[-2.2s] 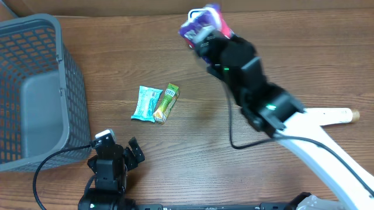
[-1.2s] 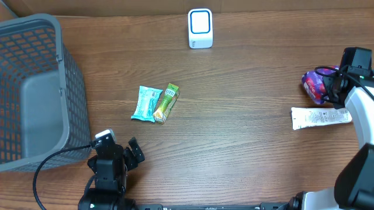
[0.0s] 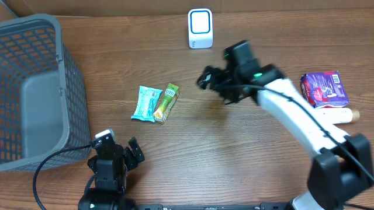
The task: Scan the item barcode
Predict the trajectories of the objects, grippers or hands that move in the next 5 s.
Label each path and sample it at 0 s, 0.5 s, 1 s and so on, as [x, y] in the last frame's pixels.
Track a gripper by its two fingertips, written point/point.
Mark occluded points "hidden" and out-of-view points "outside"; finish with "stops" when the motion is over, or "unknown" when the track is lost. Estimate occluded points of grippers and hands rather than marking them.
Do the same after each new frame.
green snack pouch: [167, 103] [167, 103] [167, 103] [169, 104] [171, 104] [186, 91] [197, 75] [204, 70] [210, 80] [213, 88] [214, 91]
robot's right gripper: [196, 85]/[218, 93] [158, 102]/[181, 106] [159, 110]/[177, 114] [167, 112]/[181, 112] [175, 119]/[179, 119] [195, 111]/[199, 110] [210, 85]/[214, 83] [219, 89]/[222, 87] [219, 94]/[223, 92] [222, 101]/[225, 100] [224, 109]/[227, 108]

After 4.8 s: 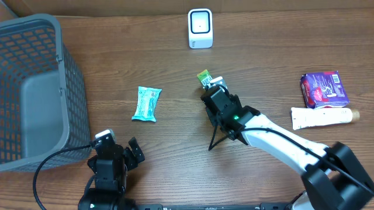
green snack pouch: [212, 89] [217, 95] [220, 98] [218, 98] [213, 100] [218, 97] [219, 96] [218, 96] [200, 102] stops
robot's right gripper: [220, 104]/[223, 102] [222, 110]/[230, 108] [220, 89]/[233, 87] [218, 99]/[228, 99] [204, 105]/[212, 104] [213, 103]/[219, 104] [231, 91]/[231, 91] [228, 89]/[228, 89] [207, 95]/[207, 95] [199, 95]/[215, 90] [195, 121]/[209, 108]

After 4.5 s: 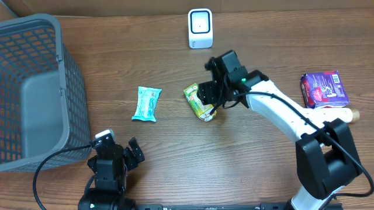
green snack pouch: [200, 102] [199, 103] [198, 103] [198, 103] [200, 102] [202, 102] [205, 82] [210, 53] [214, 25] [217, 7] [215, 11]
robot's right gripper: [199, 95]/[215, 90] [195, 121]/[209, 108] [195, 123]/[209, 109] [192, 113]/[207, 102] [199, 107]/[206, 103] [201, 108]/[206, 105] [211, 77]/[214, 76] [209, 62]/[213, 61] [216, 13]/[222, 10] [216, 19]/[219, 16] [213, 28]/[214, 25]

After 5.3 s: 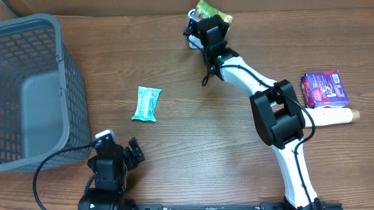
green snack pouch: [214, 13] [213, 12] [214, 13] hidden [276, 31] [298, 79] [315, 116] stops
robot's right gripper: [218, 21]/[220, 17] [218, 20]/[219, 17] [218, 21]/[220, 18] [232, 7]/[239, 1] [313, 40]/[317, 41] [338, 79]/[340, 83] [325, 80]/[331, 90] [259, 58]/[272, 66] [173, 89]/[187, 87] [153, 107]/[167, 103] [150, 111]/[162, 108]

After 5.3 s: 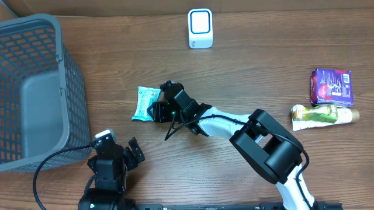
teal wipes packet: [147, 104] [147, 104] [152, 106] [190, 102] [195, 102] [194, 101] [191, 98] [189, 96] [190, 93] [192, 88] [195, 82]
robot's right gripper: [150, 110]/[161, 109] [151, 109]/[158, 109] [161, 111]/[161, 111] [199, 102]/[201, 101] [198, 100]/[218, 98] [196, 110]/[212, 119] [200, 98]/[210, 102] [197, 93]/[213, 98] [190, 95]/[199, 100] [193, 100]/[193, 100] [206, 83]/[206, 83]

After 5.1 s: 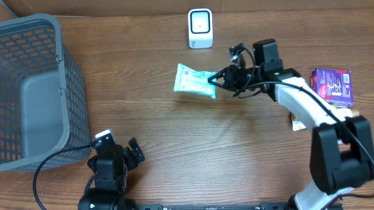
teal wipes packet: [195, 81] [204, 54] [212, 28] hidden [215, 4] [212, 12] [205, 18] [236, 10] [293, 31] [332, 68] [328, 91]
robot's right gripper: [210, 81]/[210, 81] [232, 40]/[232, 40] [236, 29]/[236, 29] outside [215, 5]/[215, 5] [212, 15]/[212, 15] [204, 19]/[204, 19] [237, 9]/[237, 9] [331, 42]/[331, 42] [347, 87]/[347, 87] [344, 70]/[355, 89]

